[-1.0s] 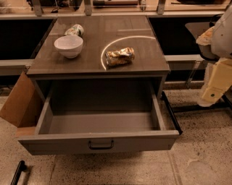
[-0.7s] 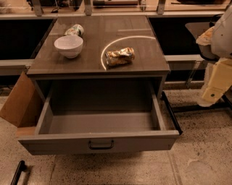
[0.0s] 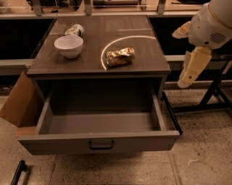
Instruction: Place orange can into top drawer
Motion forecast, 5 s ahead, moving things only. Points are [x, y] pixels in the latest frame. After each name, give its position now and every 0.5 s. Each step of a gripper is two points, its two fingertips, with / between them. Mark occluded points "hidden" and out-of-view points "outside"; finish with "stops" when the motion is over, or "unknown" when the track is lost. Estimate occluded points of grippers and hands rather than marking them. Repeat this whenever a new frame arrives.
robot gripper: [182, 85]/[174, 35] [160, 72]/[153, 29] [152, 69]/[146, 29] [148, 68]/[142, 29] [144, 67]/[137, 30] [140, 68]/[134, 32] [136, 70]/[130, 35] [132, 71]/[125, 38] [128, 72]/[120, 42] [125, 69]/[119, 48] [126, 65]/[122, 48]

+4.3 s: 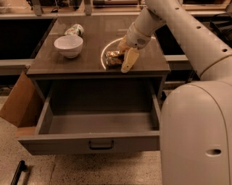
orange can: [119, 58] [121, 56] [123, 55] [123, 55] [123, 56] [118, 68] [109, 87] [101, 102] [102, 104] [103, 107] [104, 108]
robot gripper: [124, 71]/[118, 48] [126, 67]/[121, 48] [127, 62]/[123, 47] [128, 61]/[125, 48] [128, 63]/[125, 49] [122, 75]/[119, 62] [112, 93]/[110, 81] [104, 108]/[103, 96] [104, 110]/[104, 99] [104, 113]/[105, 102] [104, 114]/[105, 104]

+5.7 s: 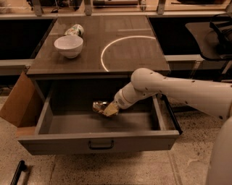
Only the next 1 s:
orange can: [106, 109] [108, 111] [111, 113]

